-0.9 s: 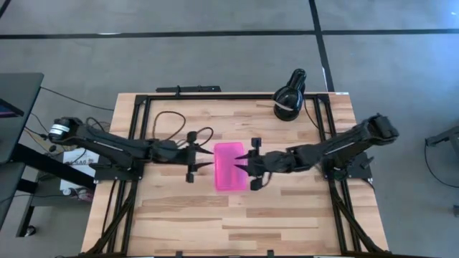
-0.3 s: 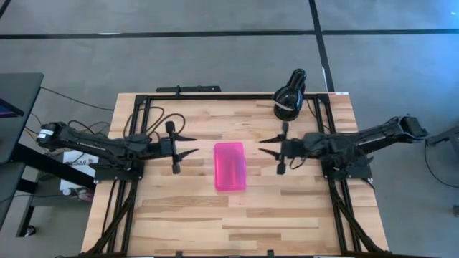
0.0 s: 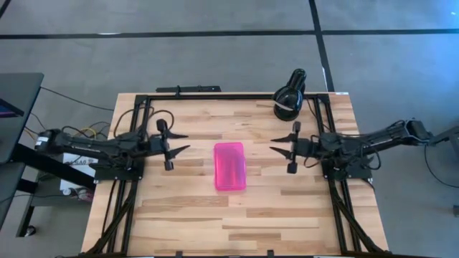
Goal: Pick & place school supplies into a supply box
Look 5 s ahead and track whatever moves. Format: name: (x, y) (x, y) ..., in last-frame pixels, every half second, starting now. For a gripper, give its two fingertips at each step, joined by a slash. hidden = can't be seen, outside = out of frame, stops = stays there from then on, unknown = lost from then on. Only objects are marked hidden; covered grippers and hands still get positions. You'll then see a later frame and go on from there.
robot's left gripper: (189, 136)/(191, 144) (183, 136)/(184, 144) (184, 140)/(186, 147) (185, 142)/(186, 150) (180, 146)/(180, 154) (180, 150)/(179, 158) stops
robot's right gripper: (269, 147)/(269, 141) (276, 149)/(277, 143) (280, 152)/(280, 147) (280, 155)/(280, 150) (285, 153)/(285, 147) stops

